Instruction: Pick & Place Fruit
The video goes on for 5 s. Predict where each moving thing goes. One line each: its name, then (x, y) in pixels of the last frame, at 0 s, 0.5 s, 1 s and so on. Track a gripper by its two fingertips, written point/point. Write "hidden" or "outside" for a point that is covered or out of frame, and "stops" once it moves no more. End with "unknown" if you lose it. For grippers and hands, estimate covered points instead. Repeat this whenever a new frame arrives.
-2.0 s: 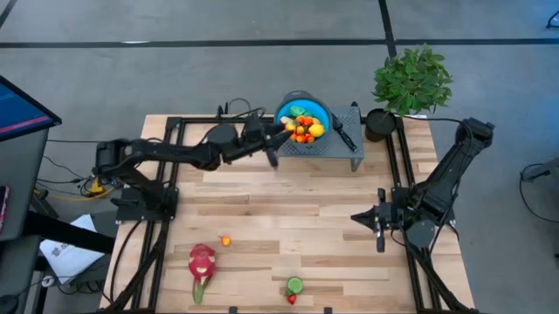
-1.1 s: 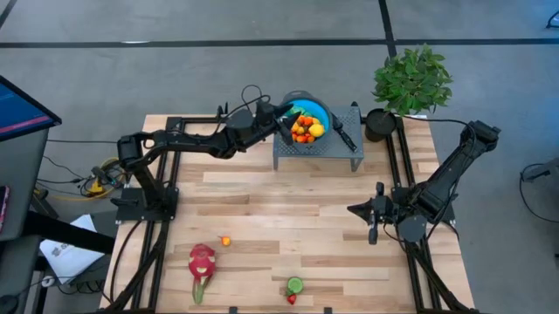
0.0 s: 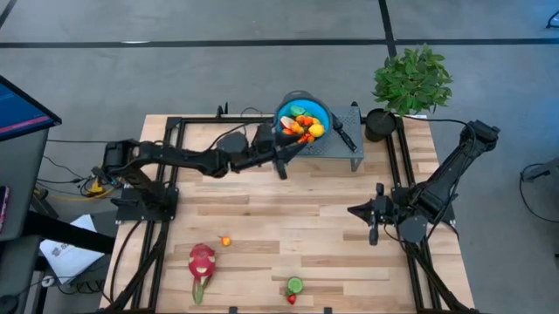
robot's left gripper: (304, 137)/(307, 143) (293, 192)/(293, 195) (288, 217)/(288, 218) (277, 224)/(277, 224) (277, 226)/(277, 226) (273, 230)/(273, 231) (232, 234)/(232, 234) (228, 229)/(228, 230) (228, 229)/(228, 230) (223, 231)/(230, 236) (218, 237)/(229, 247)
robot's right gripper: (348, 209)/(348, 209) (348, 207)/(348, 207) (345, 199)/(345, 199) stops

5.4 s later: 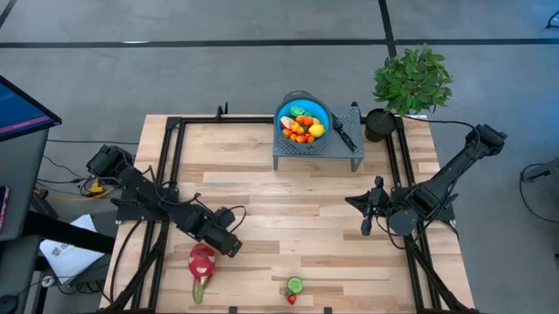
robot's left gripper: (223, 235)/(234, 244) (221, 239)/(230, 246) (221, 239)/(229, 244) (226, 240)/(232, 244) (234, 227)/(235, 233) (226, 226)/(228, 232) (230, 227)/(231, 236) (228, 230)/(229, 241) stops

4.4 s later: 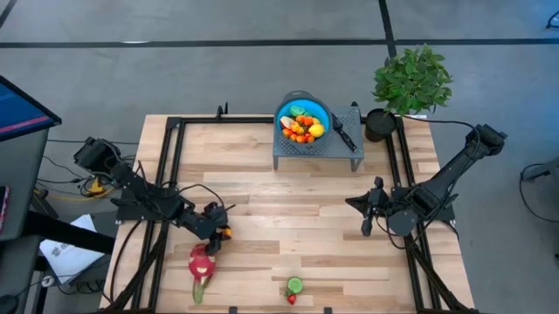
yellow-orange cherry: (227, 232) (228, 233) (228, 233) (228, 233) (236, 224) (253, 201) (269, 171) (284, 130) (287, 111) (283, 119) (282, 124)
robot's left gripper: (229, 230)/(229, 239) (229, 232)/(230, 239) (230, 232)/(230, 239) (230, 232)/(231, 239) (234, 233)/(235, 239) (255, 218)/(255, 223) (274, 164)/(276, 170) (281, 120)/(285, 126) (288, 105)/(294, 110) (289, 106)/(297, 113) (294, 119)/(298, 126)
robot's right gripper: (346, 200)/(346, 200) (346, 200)/(346, 200) (346, 200)/(346, 200) (346, 199)/(346, 199) (346, 199)/(346, 199) (346, 199)/(346, 199) (346, 199)/(346, 199) (345, 193)/(345, 193) (344, 186)/(344, 186) stops

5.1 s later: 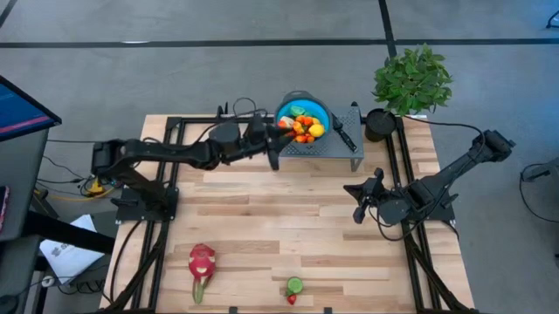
robot's left gripper: (295, 128)/(297, 134) (284, 180)/(284, 180) (268, 216)/(268, 216) (267, 210)/(267, 210) (258, 191)/(258, 192) (241, 187)/(241, 187) (240, 188)/(240, 188) (240, 191)/(240, 191) (239, 196)/(239, 196) (240, 202)/(240, 202) (263, 217)/(263, 217)
robot's right gripper: (344, 186)/(344, 186) (344, 193)/(344, 193) (344, 201)/(344, 201) (342, 208)/(342, 208) (337, 216)/(337, 216) (315, 240)/(315, 240) (308, 266)/(308, 266) (314, 262)/(314, 262) (326, 243)/(326, 243) (337, 230)/(337, 230) (341, 227)/(341, 227)

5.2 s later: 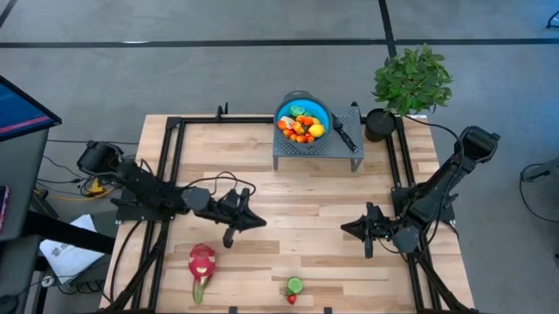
green lime half: (295, 285) (295, 285) (295, 285) (295, 285) (295, 285) (295, 285) (295, 285) (295, 285) (296, 283) (297, 275) (300, 262)
red strawberry: (291, 297) (291, 297) (291, 297) (291, 297) (291, 297) (291, 297) (291, 297) (291, 297) (293, 296) (294, 290) (294, 283)
robot's left gripper: (266, 224)/(266, 224) (263, 238)/(263, 238) (280, 256)/(280, 256) (291, 282)/(291, 282) (288, 304)/(288, 304) (290, 301)/(290, 301) (289, 299)/(289, 299) (288, 303)/(288, 303) (292, 299)/(292, 299) (298, 285)/(298, 285) (298, 271)/(298, 271)

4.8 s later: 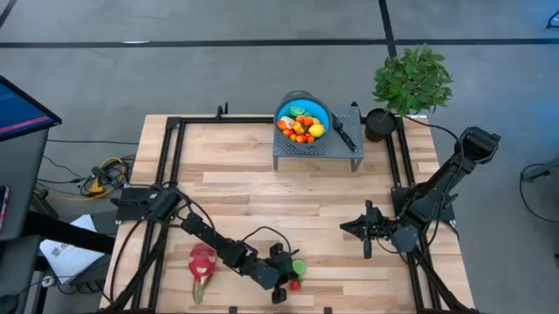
green lime half: (299, 267) (302, 254) (302, 241) (305, 229) stops
robot's left gripper: (299, 277)/(299, 277) (304, 264)/(304, 264) (308, 251)/(308, 251) (305, 240)/(305, 240) (303, 254)/(303, 254) (285, 232)/(285, 232) (281, 224)/(281, 224) (282, 221)/(281, 232) (282, 224)/(280, 243) (285, 220)/(284, 240) (296, 220)/(295, 238)

